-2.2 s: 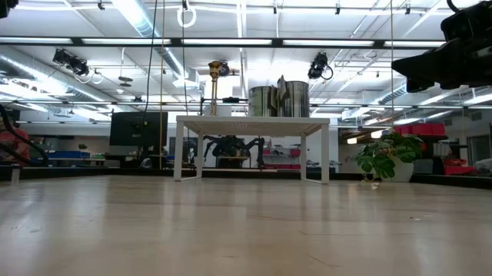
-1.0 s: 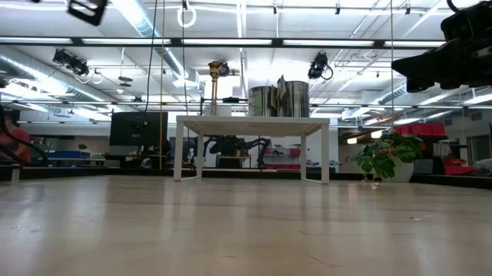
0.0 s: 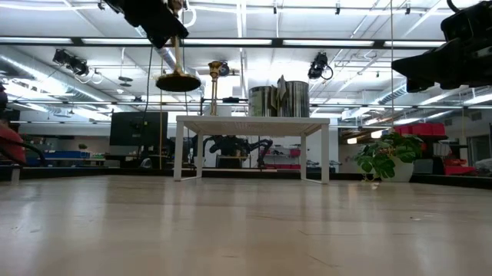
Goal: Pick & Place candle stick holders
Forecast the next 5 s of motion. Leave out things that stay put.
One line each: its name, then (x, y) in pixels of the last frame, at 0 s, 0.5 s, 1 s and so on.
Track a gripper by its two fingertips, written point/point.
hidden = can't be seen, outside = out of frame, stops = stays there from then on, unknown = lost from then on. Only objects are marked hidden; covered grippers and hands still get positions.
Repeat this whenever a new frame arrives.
gold candlestick holder: (177, 48) (183, 60) (184, 61) (188, 64) (196, 70) (201, 76) (204, 81) (206, 82) (204, 83) (208, 83) (209, 82)
robot's left gripper: (185, 34)/(184, 33) (190, 57)/(190, 56) (191, 60)/(191, 59) (191, 62)/(192, 61) (203, 63)/(204, 62) (203, 74)/(204, 74) (209, 80)/(210, 80) (209, 82)/(211, 82) (210, 84)/(211, 83) stops

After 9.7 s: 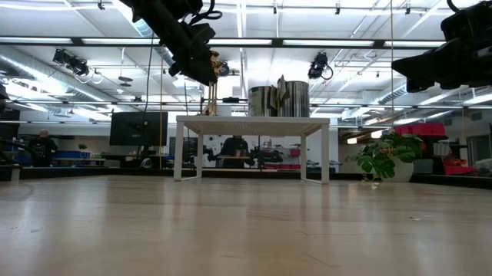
robot's left gripper: (211, 85)/(215, 81) (207, 87)/(214, 82) (197, 84)/(202, 79) (192, 83)/(195, 78) (212, 79)/(213, 77) (217, 90)/(218, 89) stops

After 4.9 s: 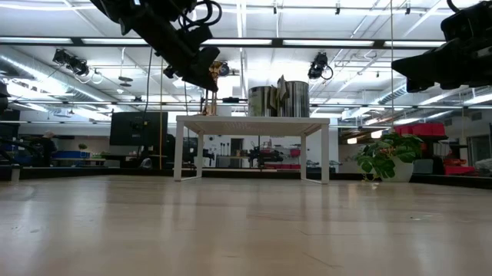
robot's left gripper: (216, 89)/(216, 89) (225, 60)/(225, 60) (220, 49)/(220, 49) (190, 54)/(190, 54) (159, 54)/(159, 54) (141, 53)/(141, 53) (136, 53)/(136, 52) (126, 54)/(126, 54) (120, 61)/(120, 61) (120, 62)/(119, 62) (121, 59)/(119, 57)

